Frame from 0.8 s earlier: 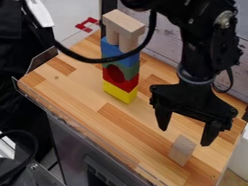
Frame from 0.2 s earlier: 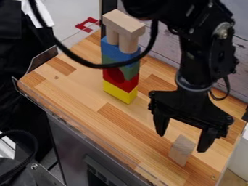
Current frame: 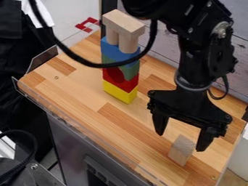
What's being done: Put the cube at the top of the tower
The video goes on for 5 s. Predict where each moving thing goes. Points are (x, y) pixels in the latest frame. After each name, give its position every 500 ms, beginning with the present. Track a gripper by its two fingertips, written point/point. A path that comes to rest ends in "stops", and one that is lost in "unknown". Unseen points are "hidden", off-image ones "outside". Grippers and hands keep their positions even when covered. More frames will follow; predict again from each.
plain wooden cube: (182, 150) (182, 150) (184, 134) (188, 95) (193, 55) hidden hidden hidden (122, 1) (121, 6) (124, 10)
black robot gripper: (160, 135)/(200, 151) (160, 142)/(197, 160) (162, 132)/(198, 148) (169, 96)/(202, 107) (176, 61)/(207, 65) outside outside outside outside outside (106, 9)/(136, 10)

